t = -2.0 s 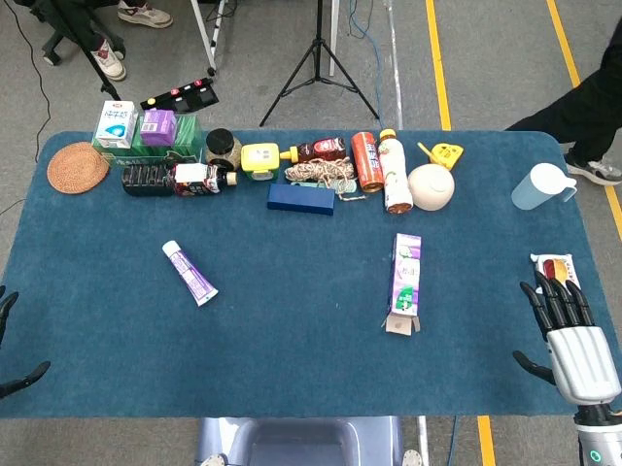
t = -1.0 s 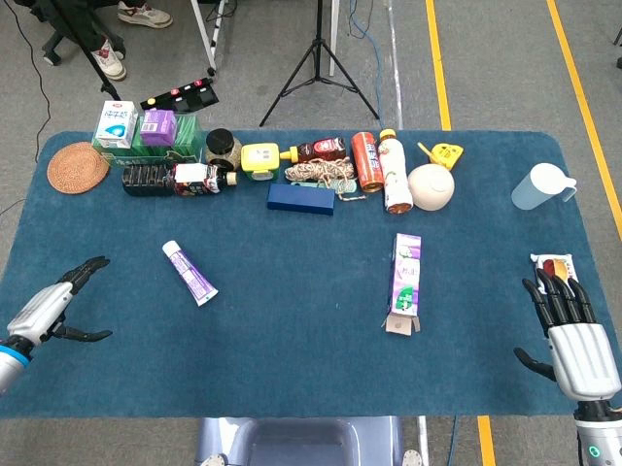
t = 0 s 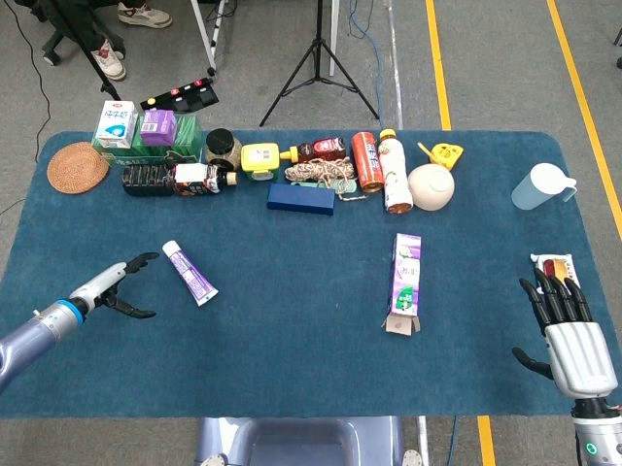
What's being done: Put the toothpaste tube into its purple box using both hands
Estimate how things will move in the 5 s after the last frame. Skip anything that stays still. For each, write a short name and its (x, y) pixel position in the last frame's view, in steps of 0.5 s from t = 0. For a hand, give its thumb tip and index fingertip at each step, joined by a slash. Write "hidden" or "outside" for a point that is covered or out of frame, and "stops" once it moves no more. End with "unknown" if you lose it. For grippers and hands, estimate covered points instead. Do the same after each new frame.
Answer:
left robot hand: (155, 314)/(158, 254) (163, 308)/(166, 251) (183, 300)/(186, 243) (190, 292)/(192, 233) (186, 285)/(185, 226) (203, 287)/(203, 230) (227, 298)/(232, 238) (234, 302)/(241, 240) (205, 289)/(202, 227) (184, 286)/(179, 230) (191, 287)/(188, 243)

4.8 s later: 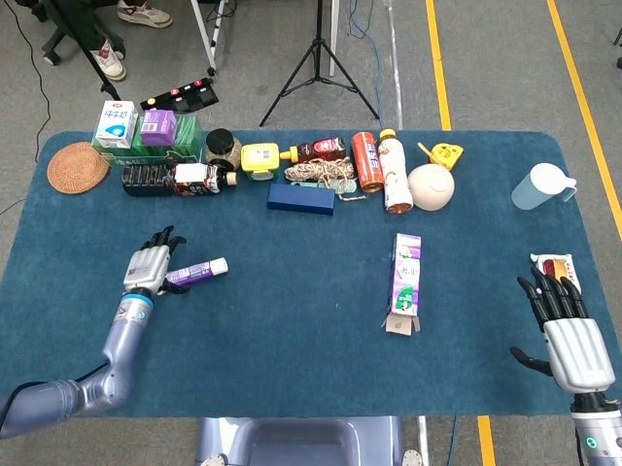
purple toothpaste tube: (191, 275) (192, 273) (192, 273) (187, 269) (176, 261) (152, 249) (130, 242) (119, 241) (113, 239) stops
purple toothpaste box: (404, 281) (404, 281) (404, 281) (404, 281) (404, 281) (404, 281) (404, 281) (404, 281) (390, 278) (380, 271) (376, 267)
left robot hand: (189, 288)/(186, 241) (194, 285)/(191, 247) (192, 283)/(190, 261) (189, 279)/(185, 259) (179, 272)/(174, 253) (157, 258)/(151, 240) (137, 251)/(130, 233) (125, 250)/(119, 232) (121, 249)/(112, 231) stops
right robot hand: (510, 348)/(517, 278) (510, 349)/(517, 278) (509, 349)/(516, 278) (509, 349)/(515, 279) (504, 348)/(504, 279) (487, 337)/(470, 272) (462, 310)/(428, 257) (416, 303)/(378, 265) (381, 307)/(342, 266) (371, 295)/(333, 247) (399, 283)/(362, 230)

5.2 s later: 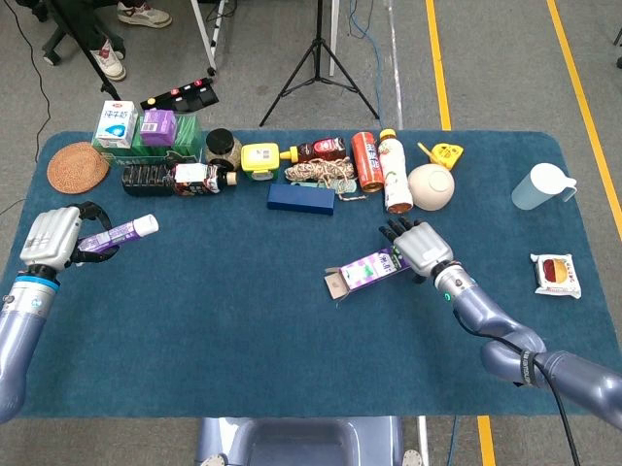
purple toothpaste tube: (111, 238) (114, 239) (115, 242) (139, 256) (180, 262) (211, 262) (238, 263) (253, 265) (254, 266) (249, 260) (246, 257)
purple toothpaste box: (376, 267) (374, 268) (370, 272) (367, 267) (349, 276) (340, 272) (335, 273) (331, 274) (327, 272) stops
left robot hand: (119, 247)/(110, 229) (122, 249)/(113, 231) (123, 252)/(115, 233) (147, 265)/(141, 246) (184, 272)/(183, 253) (212, 271)/(214, 253) (237, 274)/(241, 255) (248, 276)/(252, 255) (251, 276)/(256, 255) (246, 273)/(254, 251) (242, 270)/(254, 248)
right robot hand: (415, 281)/(380, 228) (407, 283)/(378, 241) (397, 283)/(379, 251) (390, 282)/(380, 250) (373, 293)/(364, 260) (364, 291)/(357, 258) (359, 292)/(353, 260) (355, 293)/(349, 260) (349, 292)/(343, 258) stops

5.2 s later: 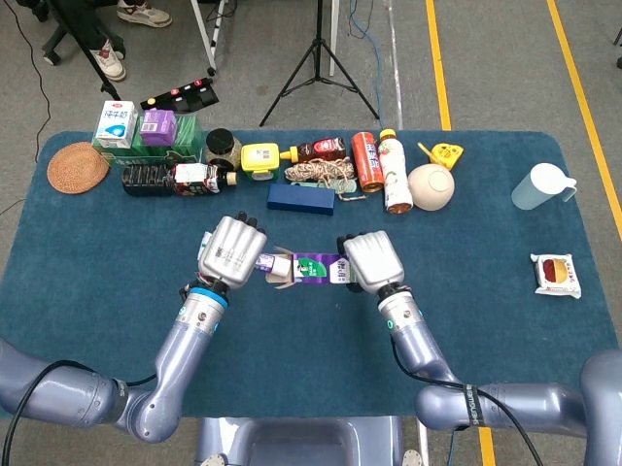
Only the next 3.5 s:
purple toothpaste tube: (245, 256) (252, 259) (254, 260) (267, 261) (280, 254) hidden hidden hidden
purple toothpaste box: (324, 269) (324, 267) (323, 266) (321, 263) (327, 253) (345, 240) (370, 262) (377, 275)
left robot hand: (242, 270)/(256, 248) (250, 272)/(263, 249) (252, 272)/(265, 250) (268, 273)/(286, 243) (275, 257)/(300, 193) (225, 221)/(232, 138) (186, 241)/(191, 159) (157, 267)/(161, 188)
right robot hand: (347, 286)/(340, 253) (347, 286)/(341, 252) (346, 286)/(341, 252) (343, 284)/(340, 251) (342, 276)/(343, 242) (357, 264)/(359, 230) (394, 279)/(387, 238) (405, 288)/(390, 230)

